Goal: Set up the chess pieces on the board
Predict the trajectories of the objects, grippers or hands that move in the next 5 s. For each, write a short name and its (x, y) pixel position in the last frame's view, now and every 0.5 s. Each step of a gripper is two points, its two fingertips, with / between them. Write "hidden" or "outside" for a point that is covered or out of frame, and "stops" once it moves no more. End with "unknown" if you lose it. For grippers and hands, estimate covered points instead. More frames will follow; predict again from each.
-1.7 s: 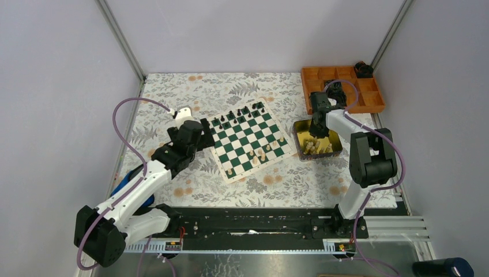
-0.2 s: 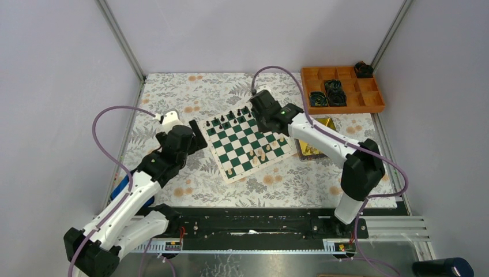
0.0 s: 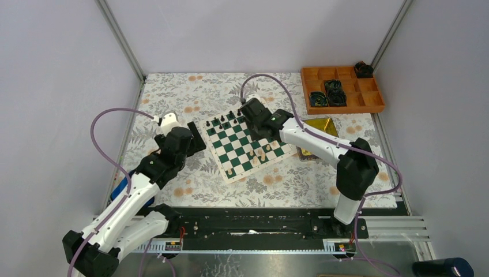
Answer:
robot's right gripper: (255, 134)/(255, 134) (236, 159)/(236, 159) (236, 166)/(236, 166) (240, 167)/(240, 167) (241, 167)/(241, 167) (240, 167)/(240, 167) (239, 166)/(239, 166) (237, 167)/(238, 166) (237, 168)/(240, 166) (242, 143)/(248, 140) (293, 125)/(303, 125)

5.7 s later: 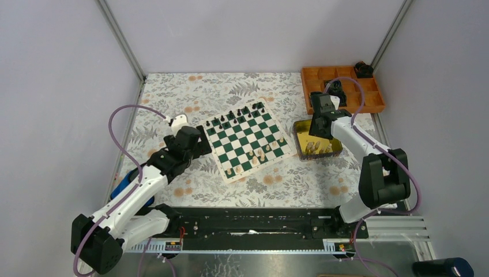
white chess piece: (316, 145) (316, 145) (316, 145) (316, 145) (316, 143) (316, 134) hidden hidden (277, 150) stops
robot's right gripper: (315, 134)/(324, 136) (314, 138)/(322, 140) (315, 140)/(320, 141) (318, 141)/(318, 141) (320, 139)/(320, 139) (314, 127)/(314, 127) (289, 131)/(289, 131) (280, 143)/(280, 143) (278, 147)/(278, 147) (276, 148)/(279, 148) (273, 142)/(278, 141)

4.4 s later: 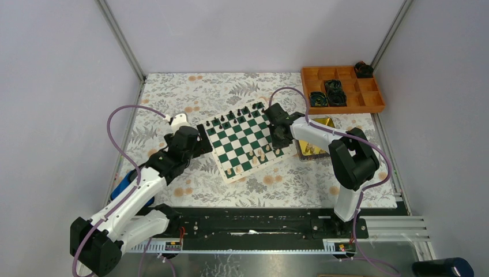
robot's right gripper: (277, 148)/(278, 148) (274, 145)/(278, 144) (285, 124)/(291, 124) (308, 132)/(314, 133) (308, 139)/(313, 139) (308, 143)/(313, 143) (310, 143)/(310, 143) (311, 135)/(311, 135) (294, 134)/(294, 134) (278, 142)/(278, 142) (271, 146)/(271, 146)

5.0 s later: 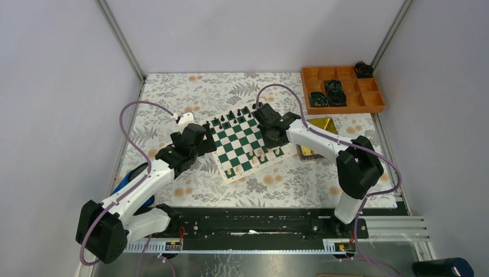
robot's right gripper: (271, 146)/(271, 146) (270, 150)/(270, 150) (270, 151)/(270, 151) (268, 152)/(271, 151) (268, 149)/(272, 148) (294, 122)/(299, 122) (326, 129)/(332, 131) (331, 135)/(337, 137) (329, 141)/(335, 143) (329, 143)/(333, 145) (331, 144)/(331, 144)

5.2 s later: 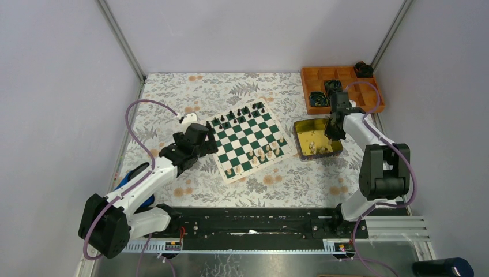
white chess piece: (330, 142) hidden hidden hidden hidden (245, 164) stops
robot's right gripper: (331, 139)/(331, 139) (301, 116)/(301, 116) (254, 134)/(254, 134) (244, 149)/(244, 149) (245, 158)/(245, 158) (245, 160)/(245, 160) (244, 162)/(245, 161) (242, 161)/(246, 159) (244, 147)/(248, 145) (298, 121)/(307, 122) (308, 136)/(317, 138)

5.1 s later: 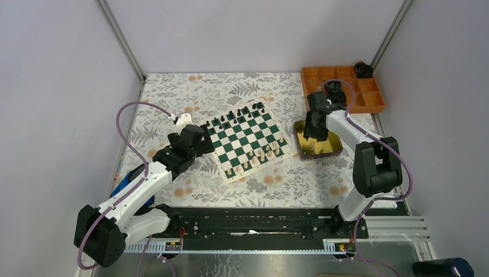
white chess pawn: (312, 145) (312, 145) hidden hidden hidden hidden hidden hidden (243, 158) stops
robot's right gripper: (308, 138)/(317, 140) (308, 141)/(316, 142) (310, 142)/(313, 143) (312, 142)/(312, 142) (303, 123)/(303, 123) (261, 128)/(261, 128) (241, 148)/(241, 148) (241, 152)/(241, 152) (243, 155)/(243, 155) (241, 157)/(244, 155) (238, 153)/(242, 151)

